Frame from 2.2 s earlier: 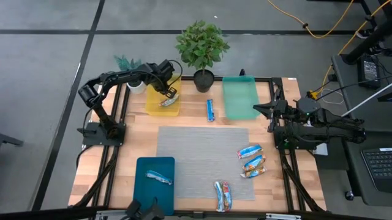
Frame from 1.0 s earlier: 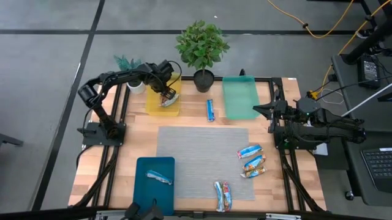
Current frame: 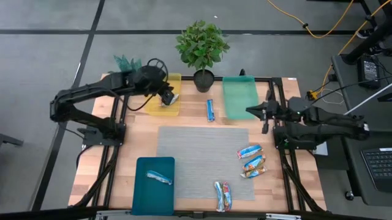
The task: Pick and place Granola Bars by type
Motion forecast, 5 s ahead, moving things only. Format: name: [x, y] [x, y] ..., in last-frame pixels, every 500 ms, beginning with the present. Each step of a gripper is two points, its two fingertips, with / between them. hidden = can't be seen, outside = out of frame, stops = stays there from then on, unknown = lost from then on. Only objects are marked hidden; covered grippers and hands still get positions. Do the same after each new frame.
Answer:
robot's right gripper: [245, 110]/[245, 109] [229, 104]/[231, 97] [215, 113]/[220, 105] [210, 116]/[217, 111] [207, 116]/[214, 112] [205, 116]/[212, 110] [206, 114]/[213, 108] [208, 116]/[215, 111] [205, 119]/[211, 114] [207, 117]/[208, 116] [204, 114]/[205, 114]

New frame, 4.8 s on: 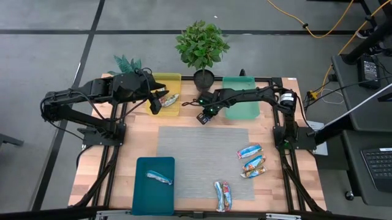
blue granola bar: [208, 111] hidden hidden hidden [215, 111] [210, 109] [208, 106] [208, 104] [207, 104] [205, 103] [202, 105]
robot's left gripper: [166, 86]/[169, 91] [166, 86]/[168, 91] [166, 86]/[168, 91] [166, 86]/[168, 91] [166, 86]/[169, 91] [177, 88]/[178, 94] [190, 97]/[190, 103] [198, 91]/[198, 105] [206, 92]/[205, 107] [210, 94]/[208, 107] [209, 101]/[209, 103]
robot's right gripper: [206, 115]/[206, 115] [203, 115]/[204, 114] [210, 118]/[211, 117] [214, 113]/[214, 112] [216, 117]/[216, 116] [210, 117]/[210, 116] [208, 110]/[208, 109] [208, 109]/[208, 109] [207, 109]/[207, 108] [205, 109]/[205, 108] [204, 107]/[204, 105]

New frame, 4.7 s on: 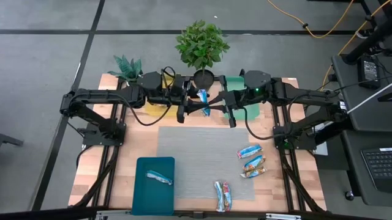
blue granola bar: [204, 103] [200, 107] [196, 111] [190, 119] [174, 138] [159, 157] [157, 173] [156, 191] [151, 193] [152, 193] [156, 194]
robot's left gripper: [209, 97]/[209, 105] [209, 101]/[209, 103] [209, 102]/[209, 104] [192, 118]/[191, 120] [171, 132]/[170, 134] [166, 156]/[165, 158] [167, 174]/[168, 175] [162, 185]/[163, 187] [155, 188]/[157, 190] [155, 188]/[157, 189] [152, 183]/[157, 190]
robot's right gripper: [204, 107]/[204, 106] [204, 107]/[204, 105] [219, 104]/[218, 91] [241, 105]/[242, 93] [236, 105]/[238, 94] [235, 106]/[237, 95] [236, 111]/[236, 99] [237, 114]/[236, 102] stops

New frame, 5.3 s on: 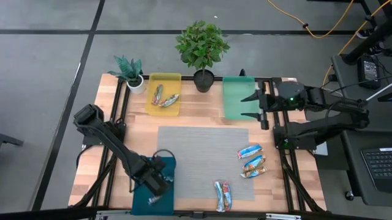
granola bar with pink-marked wrapper: [249, 151] [249, 151] [249, 151] [249, 151] [249, 151] [249, 151] [249, 151] [251, 149] hidden hidden [242, 112]
robot's left gripper: [151, 176]/[159, 183] [166, 139]/[172, 146] [165, 116]/[172, 123] [161, 111]/[167, 118] stops
robot's right gripper: [242, 114]/[241, 102] [256, 113]/[256, 102] [265, 130]/[263, 120] [257, 153]/[254, 144] [251, 157]/[250, 148] [249, 157]/[248, 144] [248, 158]/[247, 144] [248, 154]/[247, 144] [248, 151]/[248, 148] [248, 139]/[248, 138] [239, 113]/[240, 111]

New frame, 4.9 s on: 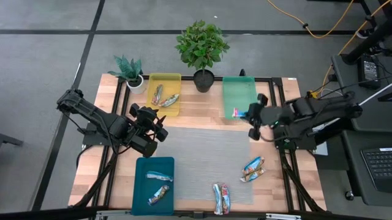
granola bar with pink-marked wrapper: [243, 114] [239, 104] [236, 100] [227, 98] [215, 97] [210, 94] [211, 93] [212, 95] [208, 97] [194, 91] [179, 85]
robot's left gripper: [159, 110]/[165, 116] [170, 112]/[176, 119] [191, 108]/[195, 116] [200, 96]/[205, 111] [206, 92]/[209, 109] [210, 95]/[212, 110] [211, 97]/[212, 103] [212, 99]/[212, 101] [211, 98]/[212, 101] [187, 89]/[188, 92] [171, 90]/[173, 92]
robot's right gripper: [240, 117]/[241, 115] [236, 106]/[236, 105] [233, 103]/[233, 101] [226, 97]/[226, 95] [208, 99]/[208, 97] [208, 94]/[208, 92] [208, 94]/[208, 92] [210, 100]/[209, 96] [224, 102]/[223, 90] [242, 102]/[242, 93] [244, 99]/[244, 91]

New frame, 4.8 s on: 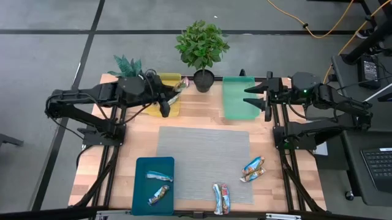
granola bar with pink-marked wrapper: [181, 86] [176, 85] [170, 84] [165, 86] [164, 90] [164, 93] [163, 95] stops
robot's left gripper: [178, 88]/[180, 90] [160, 74]/[162, 75] [159, 84]/[160, 85] [161, 96]/[162, 97] [159, 96]/[162, 98] [159, 90]/[165, 95] [163, 88]/[169, 93] [162, 90]/[166, 95] [161, 89]/[165, 94] [162, 90]/[166, 95] [162, 92]/[166, 97]
robot's right gripper: [244, 99]/[245, 91] [244, 99]/[244, 91] [244, 100]/[244, 92] [244, 102]/[245, 94] [244, 102]/[245, 94] [245, 106]/[245, 98] [247, 117]/[245, 109] [258, 143]/[255, 136] [259, 153]/[259, 144] [264, 166]/[262, 153] [261, 168]/[259, 155]

